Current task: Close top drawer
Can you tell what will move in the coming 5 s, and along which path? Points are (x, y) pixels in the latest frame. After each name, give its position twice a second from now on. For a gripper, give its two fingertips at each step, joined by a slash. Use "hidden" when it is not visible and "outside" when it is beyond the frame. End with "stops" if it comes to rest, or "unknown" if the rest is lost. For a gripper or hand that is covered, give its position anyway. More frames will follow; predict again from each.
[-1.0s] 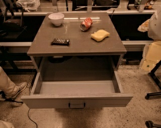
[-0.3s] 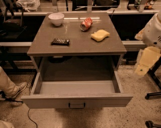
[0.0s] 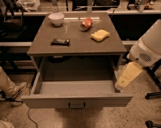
gray drawer with black handle: (77, 82) (77, 82) (77, 82) (77, 82) (77, 82) (77, 79) (77, 76) (77, 75) (77, 72) (77, 69) (77, 66)
robot gripper with yellow fingers: (119, 90)/(116, 87) (107, 100)/(105, 96) (98, 110)/(95, 106) (98, 115)/(96, 112) (102, 115)/(99, 112) (103, 113)/(100, 110) (105, 112)/(102, 108) (106, 104)/(103, 100) (106, 98)/(104, 94) (105, 89)/(103, 85) (102, 81)/(101, 78)

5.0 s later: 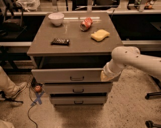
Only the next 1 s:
robot gripper with yellow fingers: (102, 81)/(101, 78) (101, 77)/(100, 73) (102, 74)/(102, 71)

